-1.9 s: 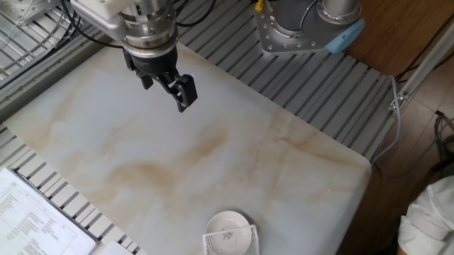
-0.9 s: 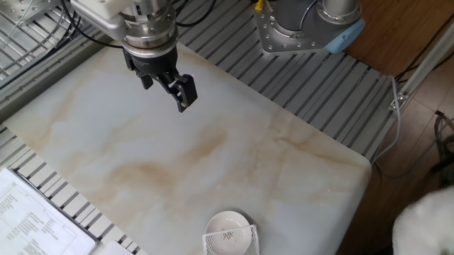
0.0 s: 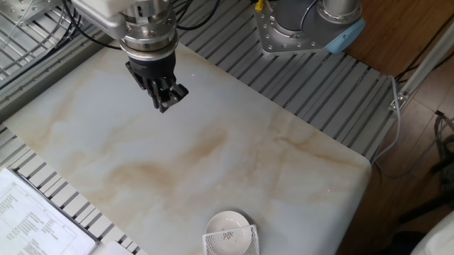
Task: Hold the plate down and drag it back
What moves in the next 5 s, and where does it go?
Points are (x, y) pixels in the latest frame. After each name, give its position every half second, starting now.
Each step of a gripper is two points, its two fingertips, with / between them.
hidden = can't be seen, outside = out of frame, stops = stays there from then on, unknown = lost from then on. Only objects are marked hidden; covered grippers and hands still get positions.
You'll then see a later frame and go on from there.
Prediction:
gripper: (163, 107)/(162, 106) (166, 104)/(165, 104) (174, 113)/(161, 105) (182, 135)/(169, 127) (189, 137)/(174, 129) (188, 151)/(172, 142) (190, 148)/(174, 139) (188, 163)/(174, 154) (191, 163)/(176, 154) (195, 177)/(181, 167) (207, 184)/(190, 174)

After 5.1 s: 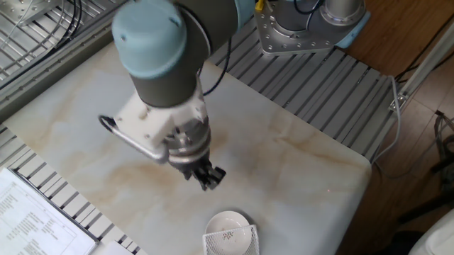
gripper: (207, 185)/(190, 175) (213, 203)/(196, 192) (220, 210)/(204, 199) (223, 213)/(208, 201) (224, 216)/(209, 204) (224, 220)/(210, 208) (222, 221)/(209, 209) (223, 221)/(210, 210) (227, 219)/(214, 208) (227, 222)/(214, 211) (223, 219)/(218, 215)

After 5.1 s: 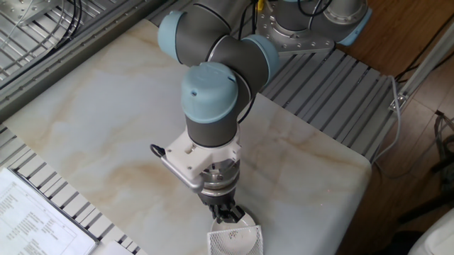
small white floral plate: (233, 232) (231, 225) (228, 218) (226, 213) (223, 206) (222, 200) (219, 189) (213, 173) (206, 162) (202, 152) (197, 138)
gripper: (220, 216)/(220, 216) (217, 212)/(217, 212) (213, 206)/(212, 206) (211, 205)/(210, 204) (207, 195)/(207, 195) (207, 190)/(206, 190) (201, 176)/(200, 176) (198, 166)/(198, 165) (188, 152)/(188, 152) (187, 145)/(186, 145) (178, 129)/(178, 129)

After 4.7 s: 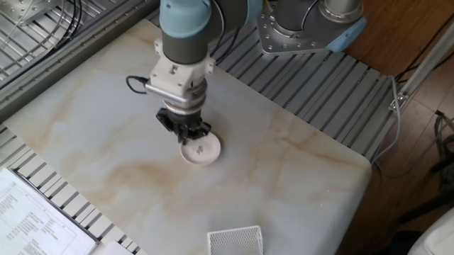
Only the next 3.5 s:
small white floral plate: (200, 147) (194, 131) (188, 118) (185, 112) stops
gripper: (184, 141)/(184, 141) (178, 126)/(177, 126) (171, 114)/(171, 114) (177, 107)/(161, 102) (174, 98)/(166, 96) (174, 92)/(173, 92) (166, 75)/(166, 75) (163, 65)/(163, 65)

